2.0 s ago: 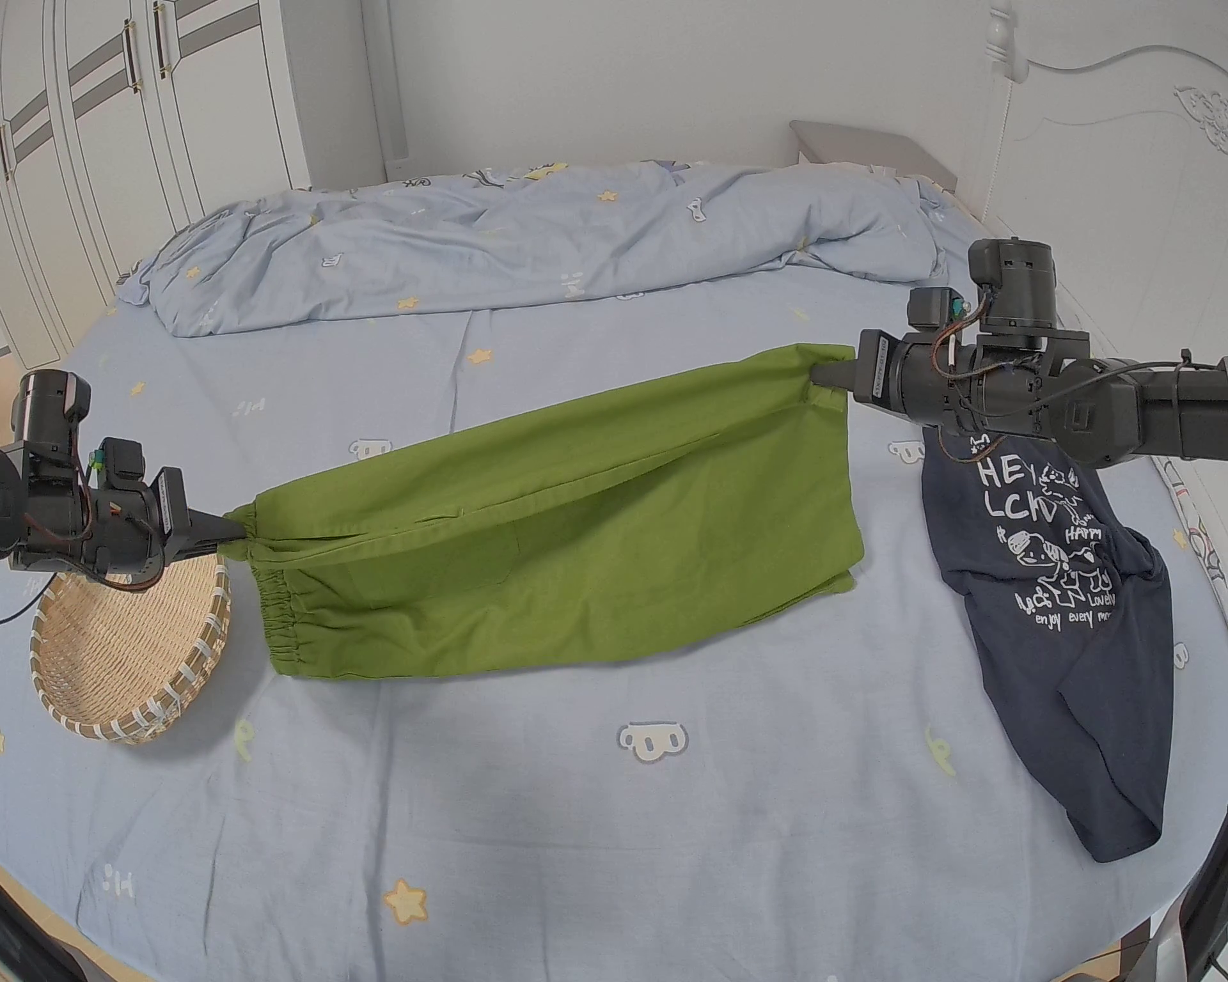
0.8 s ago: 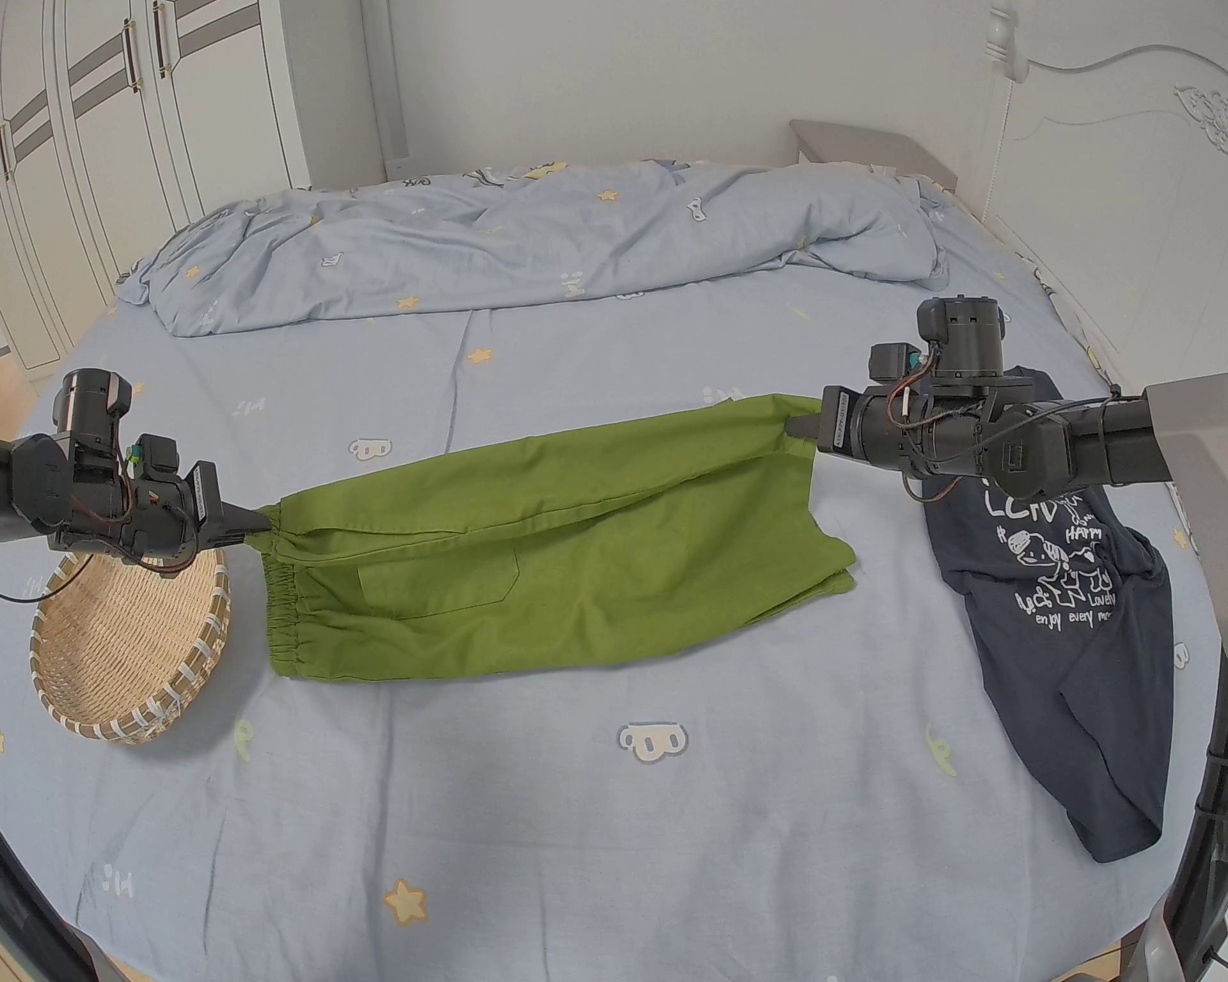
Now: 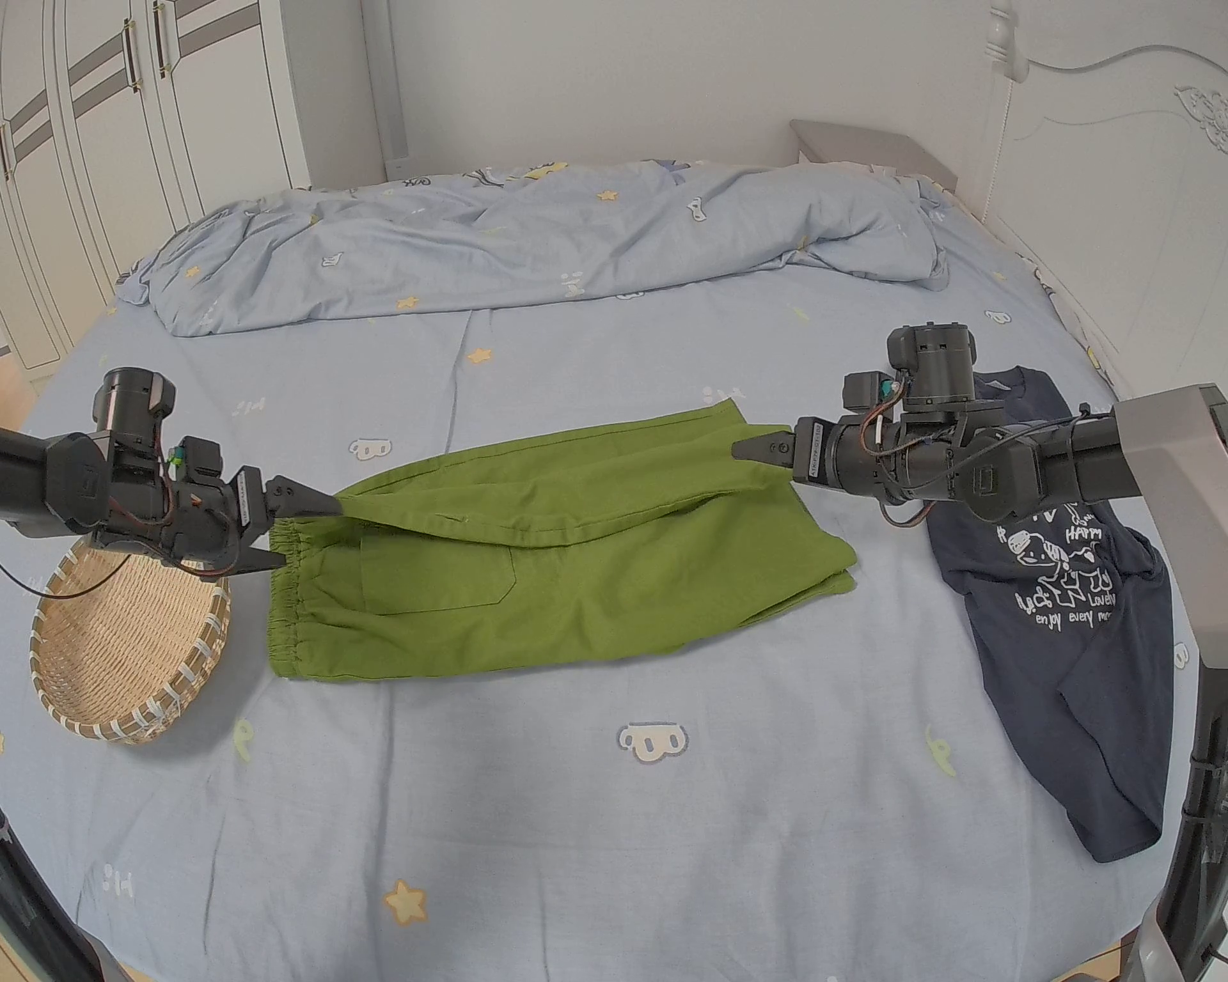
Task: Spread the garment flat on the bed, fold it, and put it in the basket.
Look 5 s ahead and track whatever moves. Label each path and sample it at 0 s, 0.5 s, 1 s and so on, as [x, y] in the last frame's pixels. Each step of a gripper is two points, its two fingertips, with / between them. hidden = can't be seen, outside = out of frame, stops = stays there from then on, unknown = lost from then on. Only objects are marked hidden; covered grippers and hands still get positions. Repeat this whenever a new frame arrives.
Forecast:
robot's left gripper: [285, 553]/[340, 508] [341, 504]/[395, 447] [319, 453]/[357, 386] [313, 451]/[353, 378] [267, 553]/[316, 504] [265, 579]/[320, 542] [276, 607]/[337, 583] [298, 599]/[351, 562] [307, 599]/[347, 565] [315, 573]/[323, 566] [309, 559]/[317, 551]
robot's right gripper: [735, 451]/[797, 465] [738, 453]/[805, 470] [755, 460]/[823, 477] [779, 459]/[844, 481] [822, 461]/[878, 495] [826, 458]/[882, 493] [823, 460]/[879, 494] [823, 461]/[879, 495] [824, 461]/[880, 495] [821, 510]/[878, 543] [786, 542]/[838, 574]

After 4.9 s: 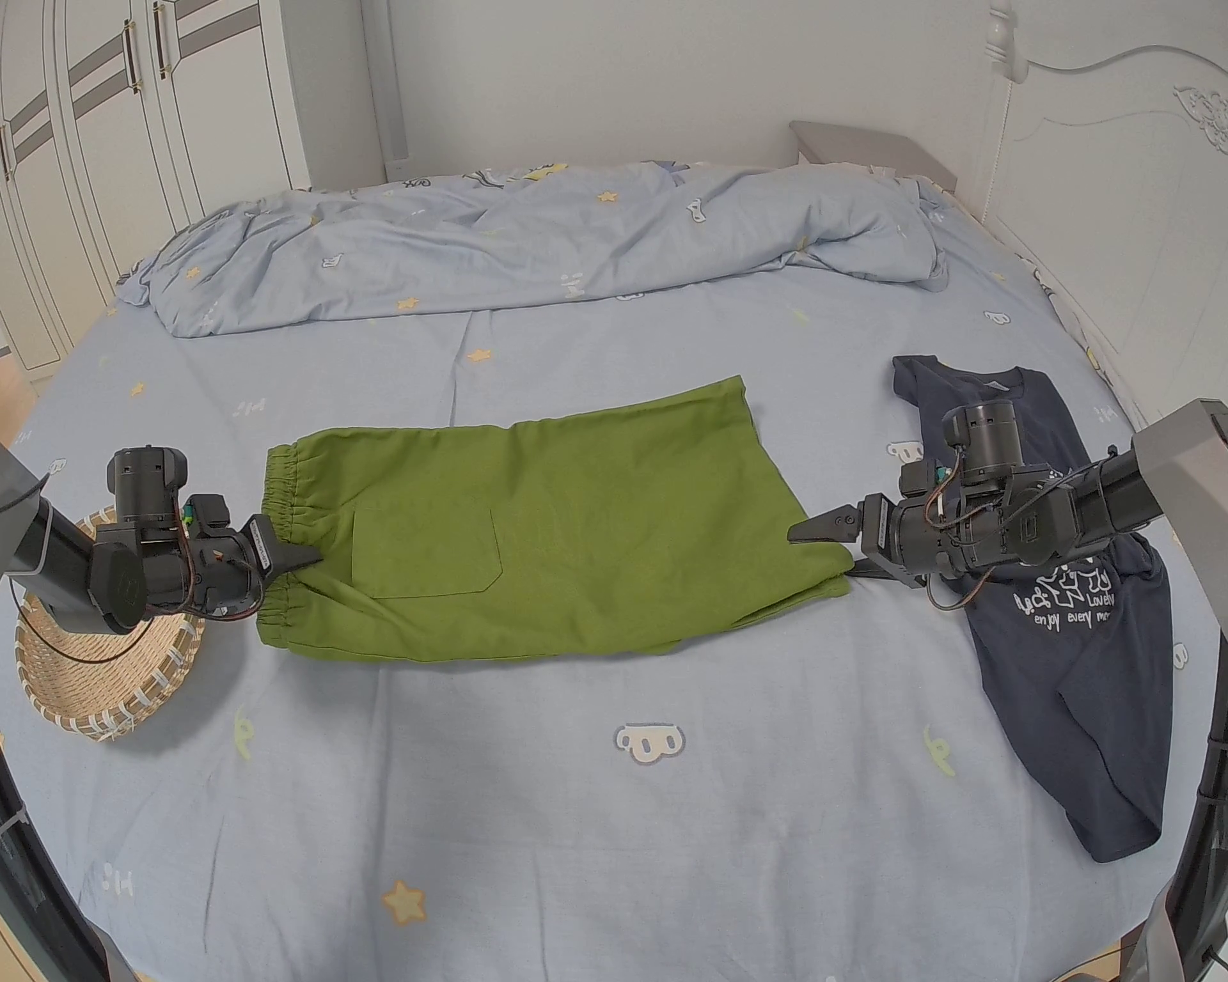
green shorts: [543, 527] [543, 527] [541, 531] [546, 558] [574, 702] [580, 793] [559, 810] [537, 807] [522, 798] [526, 790] [592, 795]
robot's left gripper: [309, 559]/[317, 552] [310, 559]/[318, 552] [310, 560]/[318, 553] [300, 563]/[308, 556] [282, 697]/[291, 693] [281, 786]/[291, 784] [275, 780]/[285, 778] [191, 743]/[201, 741] [218, 707]/[228, 703] [332, 711]/[349, 710] [530, 700]/[554, 698]
robot's right gripper: [789, 539]/[841, 571] [775, 546]/[819, 571] [801, 569]/[807, 572] [844, 567]/[851, 571] [902, 752]/[909, 754] [924, 883]/[930, 882] [891, 881]/[953, 876] [896, 713]/[954, 732] [896, 694]/[954, 714] stops

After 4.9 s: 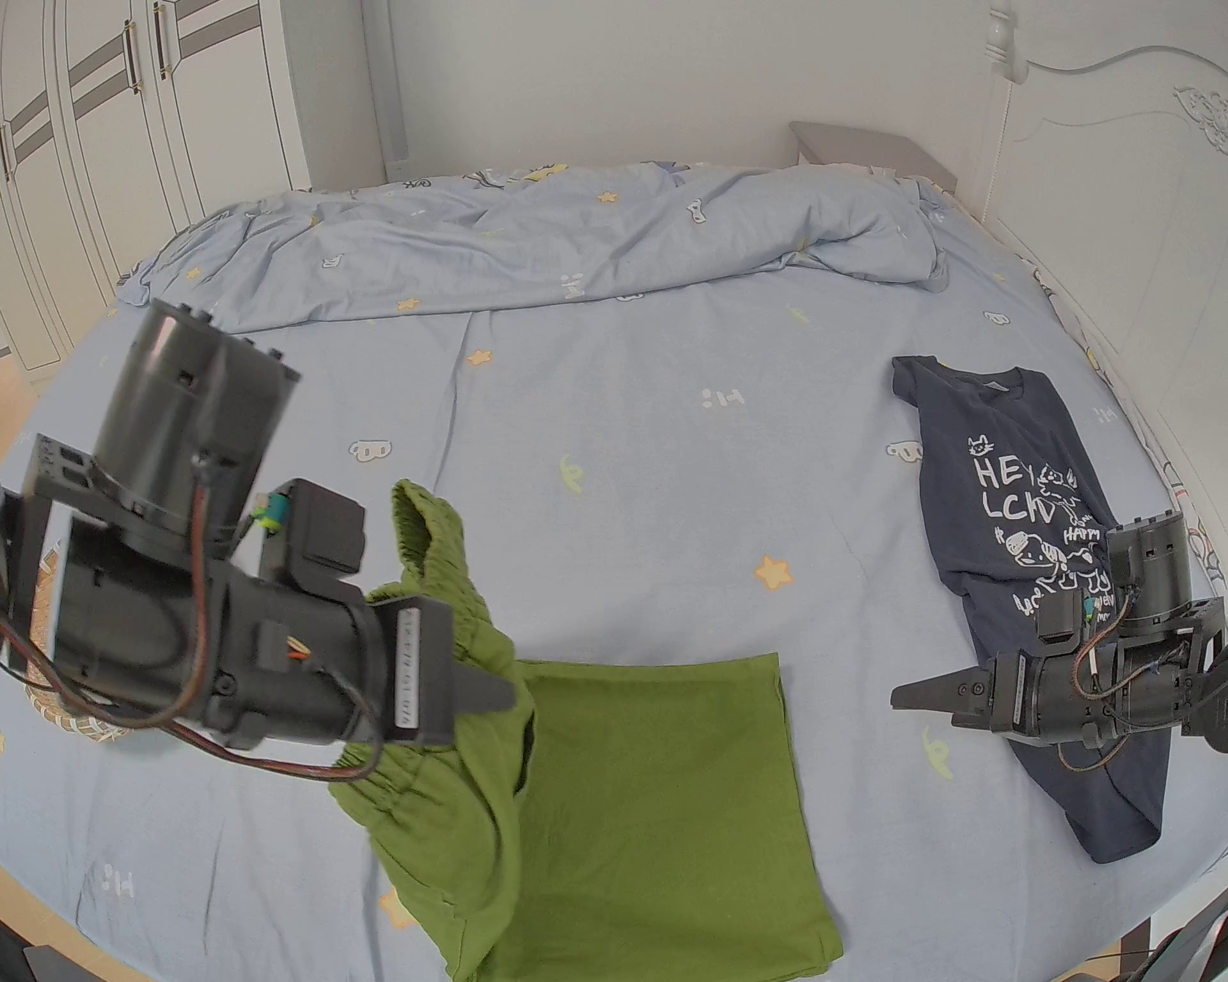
green shorts: [581, 792] [635, 806] [644, 811] [653, 816] [654, 817] [654, 817] [650, 813] [646, 808] [587, 800] [514, 790] [441, 781]
round wicker basket: [111, 621] [111, 621] [111, 621] [111, 621] [111, 621] [111, 621] [111, 621] [111, 621] [126, 626] [143, 631] [161, 637]
robot's left gripper: [488, 692]/[511, 690] [656, 754]/[682, 755] [744, 775]/[770, 776] [707, 772]/[858, 771] [543, 748]/[663, 718] [444, 780]/[520, 770] [525, 807]/[602, 795] [571, 812]/[582, 810] [471, 794]/[478, 791] [380, 716]/[387, 713] [401, 747]/[408, 745]
robot's right gripper: [896, 699]/[954, 718] [894, 704]/[953, 723] [892, 709]/[951, 728] [892, 711]/[952, 730] [894, 690]/[953, 711] [898, 624]/[954, 649] stops

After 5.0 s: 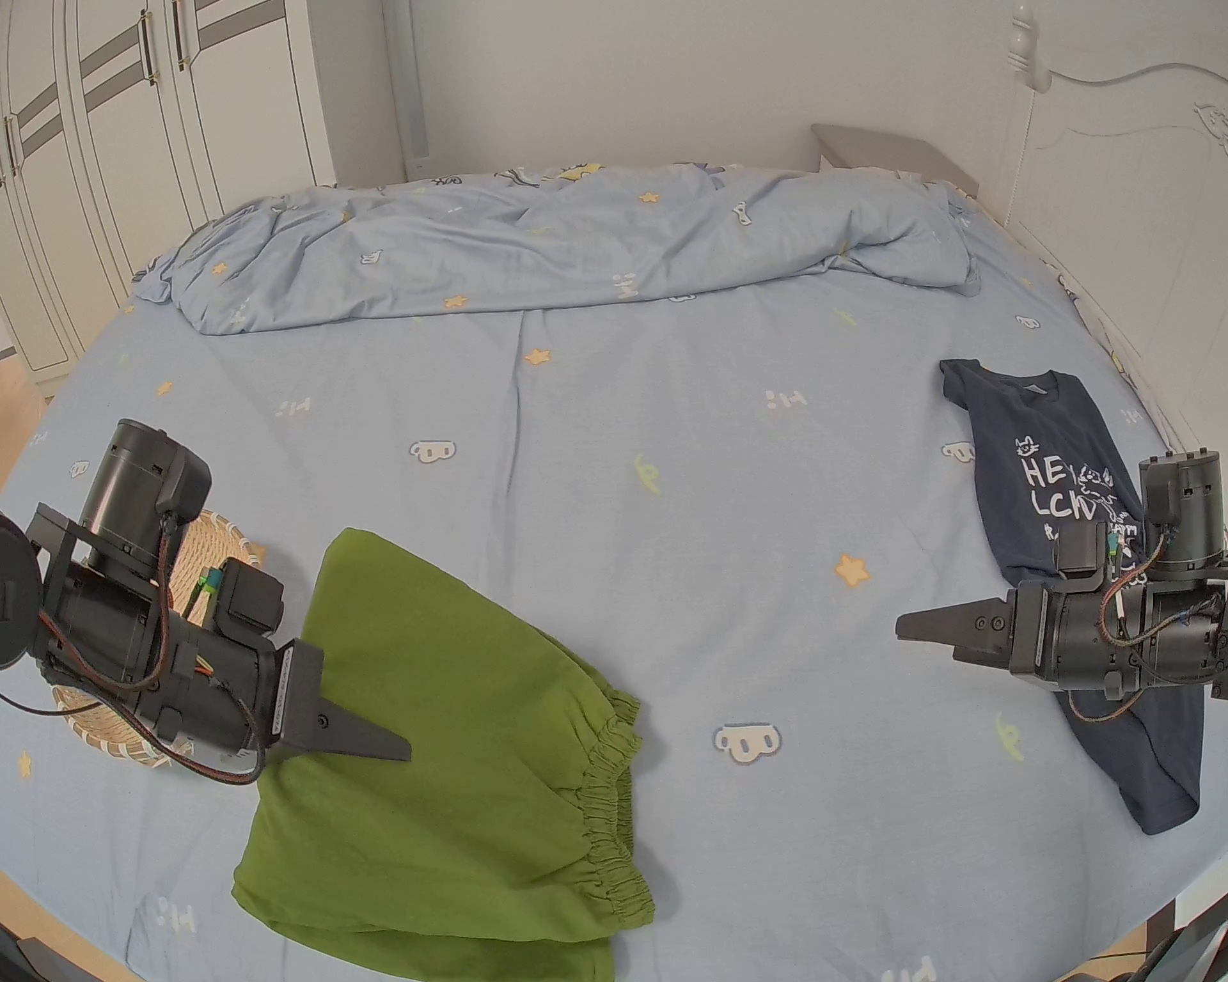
green shorts: [441, 781] [443, 762] [445, 744] [322, 615] [286, 608] [283, 625] [282, 640] [280, 654] stops
round wicker basket: [161, 637] [219, 644] [276, 651] hidden [294, 646] stops
robot's left gripper: [401, 747]/[408, 745] [423, 784]/[431, 783] [433, 765]/[443, 770] [287, 583]/[295, 588] [209, 505]/[215, 504] [227, 615]/[233, 614] [233, 625]/[282, 617] [178, 582]/[252, 573] [86, 703]/[157, 744] [121, 887]/[209, 970] [26, 797]/[106, 848]
robot's right gripper: [900, 628]/[956, 652] [900, 629]/[955, 652] [896, 634]/[951, 656] [892, 642]/[949, 662] [886, 649]/[943, 668] [882, 657]/[940, 673] [881, 658]/[939, 675] [904, 663]/[963, 675] [1079, 738]/[1134, 705] [1149, 855]/[1206, 796] [1150, 810]/[1210, 762]

